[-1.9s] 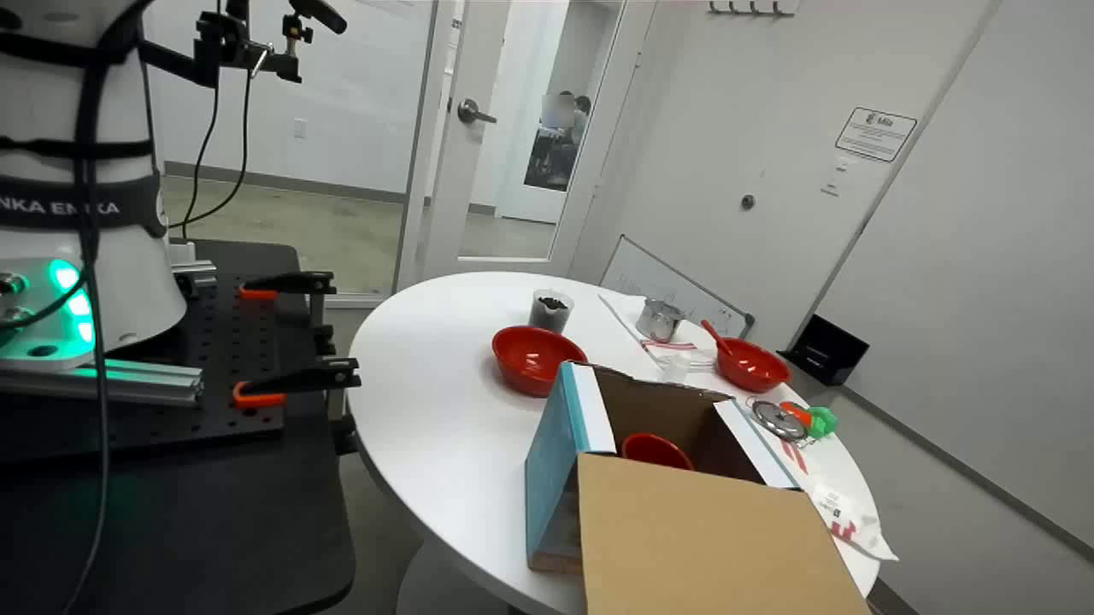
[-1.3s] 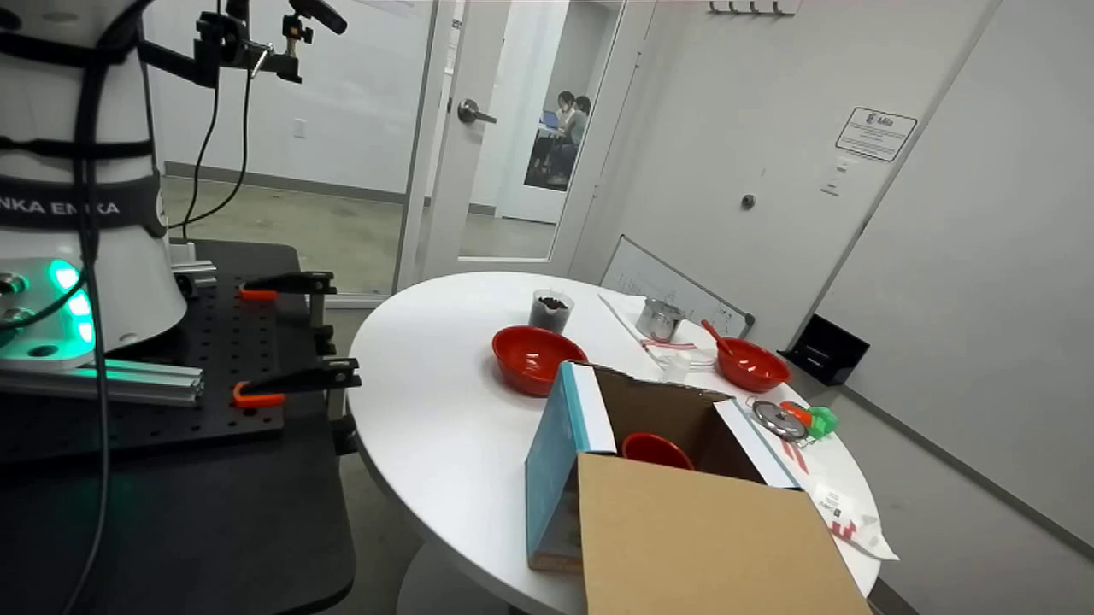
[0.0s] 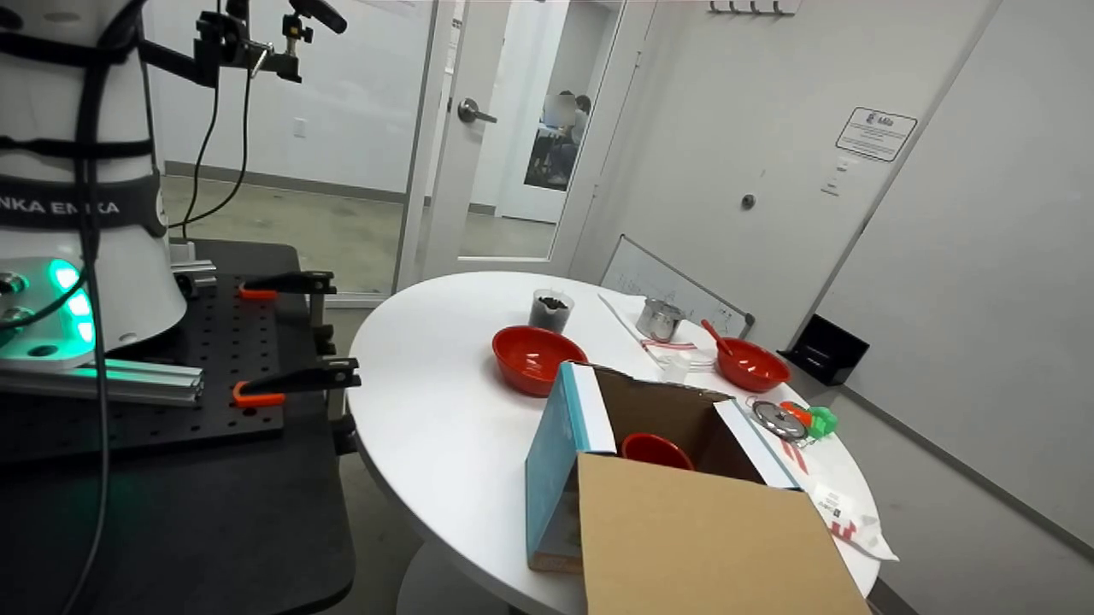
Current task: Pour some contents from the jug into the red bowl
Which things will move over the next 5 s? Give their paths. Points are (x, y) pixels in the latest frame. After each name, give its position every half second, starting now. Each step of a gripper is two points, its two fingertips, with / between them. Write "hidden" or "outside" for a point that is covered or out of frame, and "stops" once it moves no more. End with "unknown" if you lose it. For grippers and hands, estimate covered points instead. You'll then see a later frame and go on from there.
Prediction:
gripper: (540, 3)/(507, 0) (605, 38)/(567, 33) (617, 96)/(577, 91) (599, 155)/(562, 146) (599, 169)/(561, 159) (583, 188)/(543, 174) (575, 224)/(535, 206) (583, 259)/(545, 238) (582, 269)/(545, 248) (575, 283)/(536, 265) (585, 291)/(546, 275)

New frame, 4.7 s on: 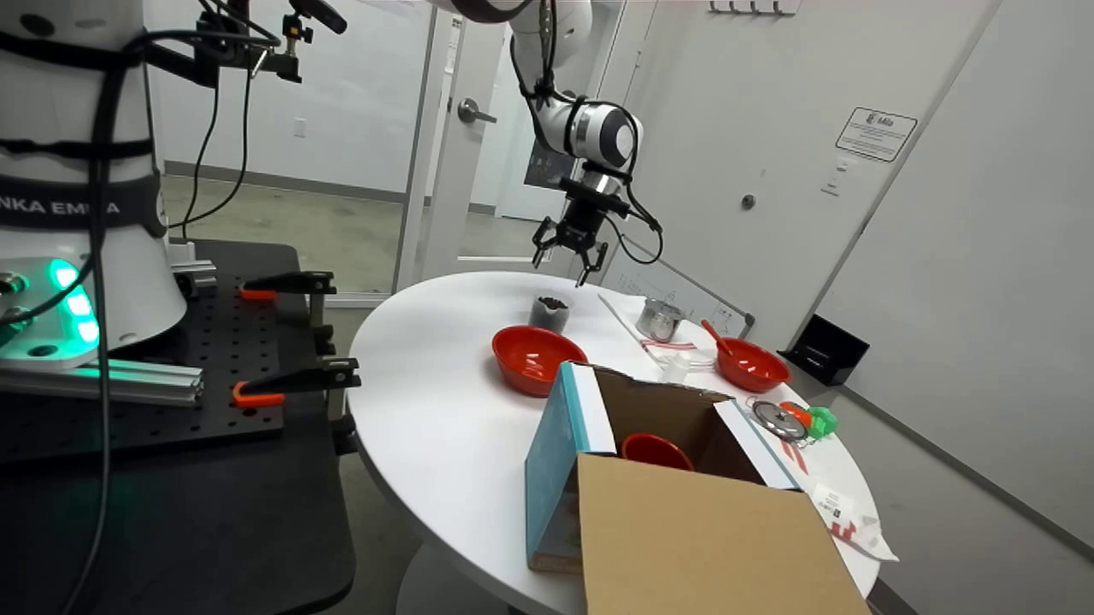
gripper: (576, 286)/(537, 270) (591, 298)/(553, 282) (583, 313)/(545, 296) (575, 314)/(539, 296) (571, 315)/(535, 296) (578, 305)/(543, 285) (586, 300)/(552, 282) (581, 300)/(547, 281) (566, 306)/(536, 293) (562, 308)/(536, 298) (551, 313)/(538, 308)

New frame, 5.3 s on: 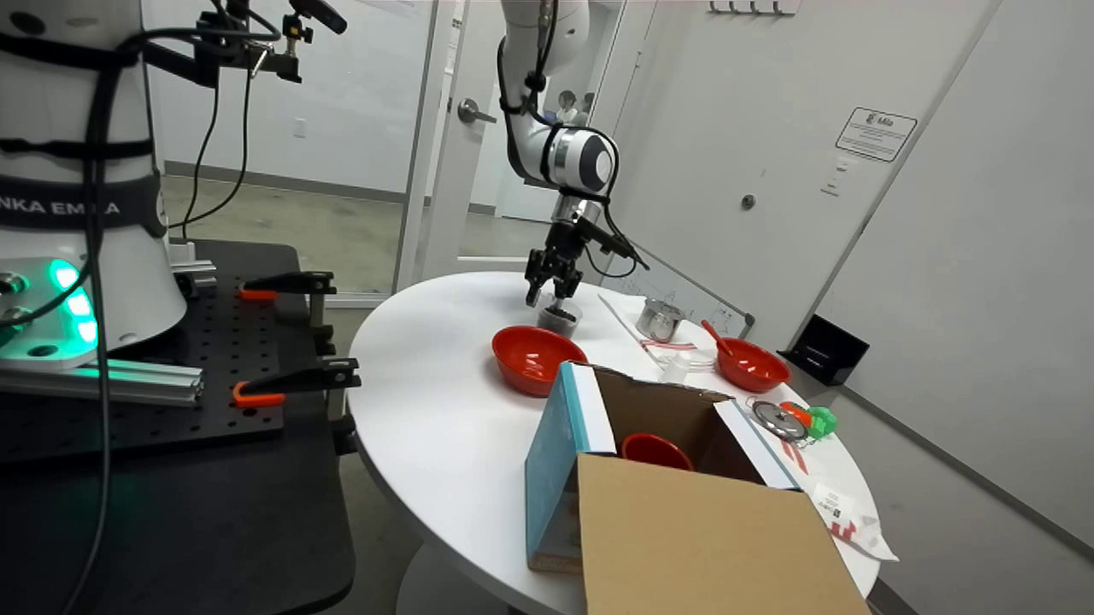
gripper: (553, 314)/(533, 307) (555, 311)/(526, 301) (550, 310)/(524, 302) (538, 312)/(529, 309) (535, 310)/(526, 307) (533, 300)/(524, 295) (529, 296)/(520, 292) (539, 291)/(530, 287) (546, 276)/(536, 272) (553, 283)/(543, 278) (554, 284)/(544, 279)

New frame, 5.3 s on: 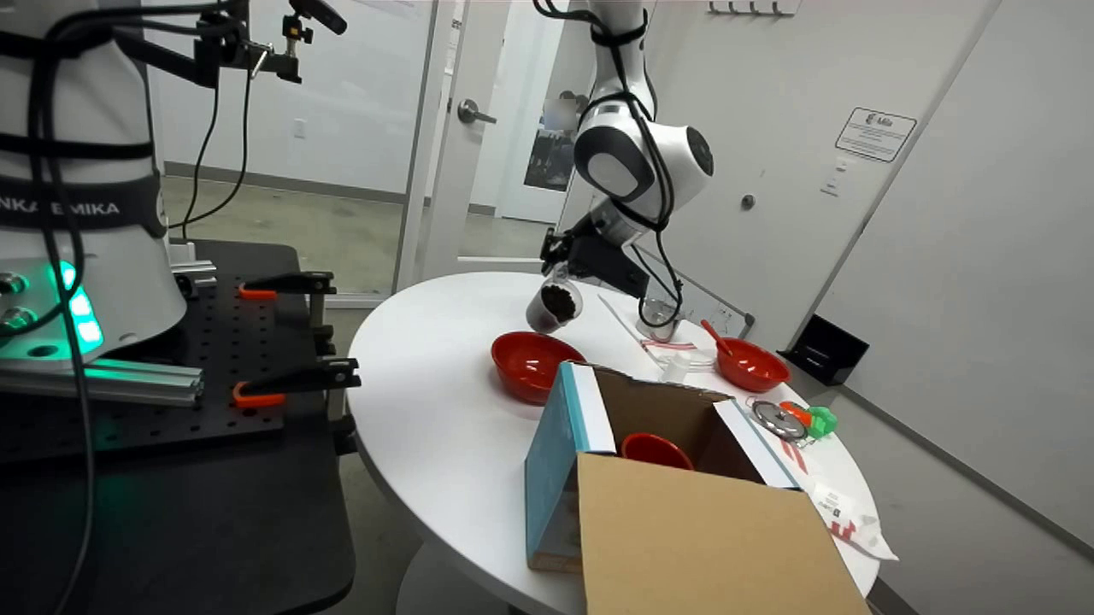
clear plastic jug with dark contents: (554, 304) (552, 293) (549, 294) (545, 294) (532, 285) (519, 275) (515, 275) (511, 271) (507, 266) (505, 259) (521, 253)
gripper: (553, 279)/(543, 274) (553, 267)/(542, 262) (546, 263)/(535, 259) (540, 263)/(529, 259) (527, 249)/(515, 245) (514, 234)/(503, 230) (511, 235)/(500, 231) (507, 230)/(497, 225) (505, 224)/(495, 220) (504, 217)/(494, 212) (520, 211)/(511, 206)

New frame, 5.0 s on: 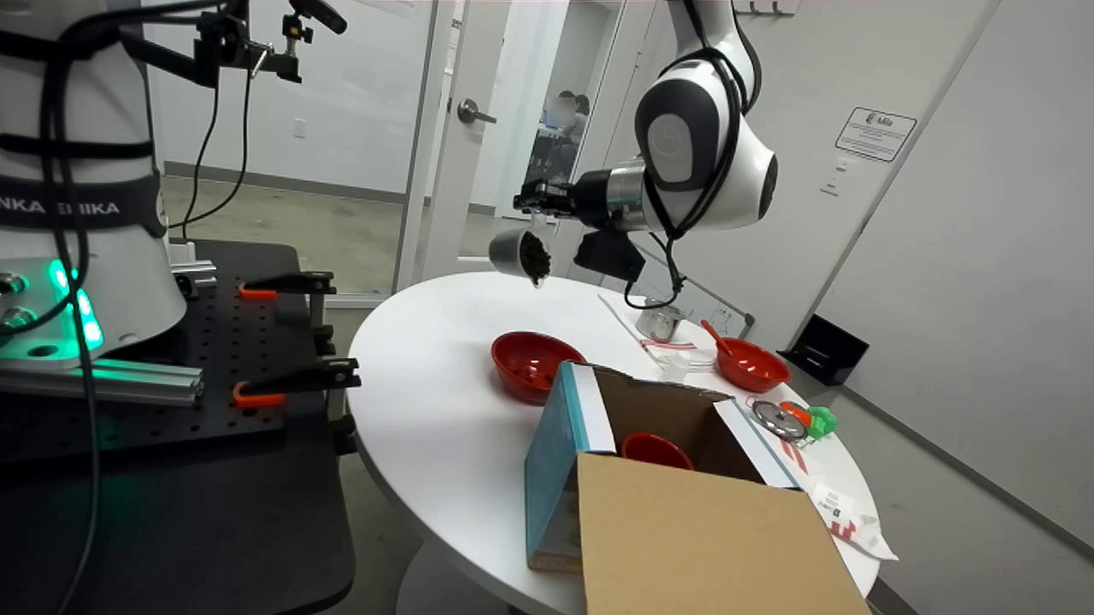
clear plastic jug with dark contents: (521, 253) (531, 245) (533, 246) (535, 249) (534, 248) (534, 247) (533, 245) (533, 241) (546, 249) (561, 257) (543, 254)
gripper: (520, 211)/(511, 206) (531, 202)/(523, 198) (534, 204)/(526, 200) (539, 206)/(531, 203) (541, 204)/(534, 200) (541, 202)/(534, 198) (541, 202)/(534, 198) (540, 201)/(534, 195) (551, 216)/(545, 209) (565, 235)/(558, 227) (553, 245)/(545, 237)

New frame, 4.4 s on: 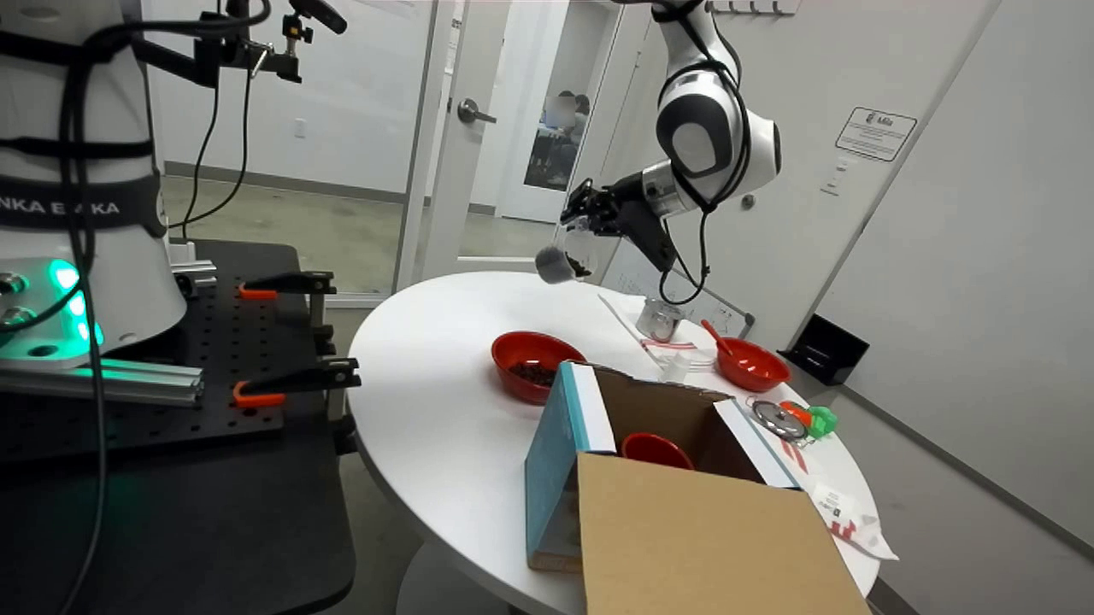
clear plastic jug with dark contents: (564, 258) (547, 254) (532, 253) (536, 270) (547, 289) (558, 308) stops
gripper: (565, 231)/(558, 224) (558, 246)/(550, 238) (530, 239)/(521, 232) (532, 260)/(524, 253) (558, 281)/(550, 276) (568, 303)/(559, 298) (574, 310)/(561, 302) (583, 312)/(551, 294) (574, 292)/(542, 270) (570, 264)/(537, 238) (563, 260)/(531, 232)

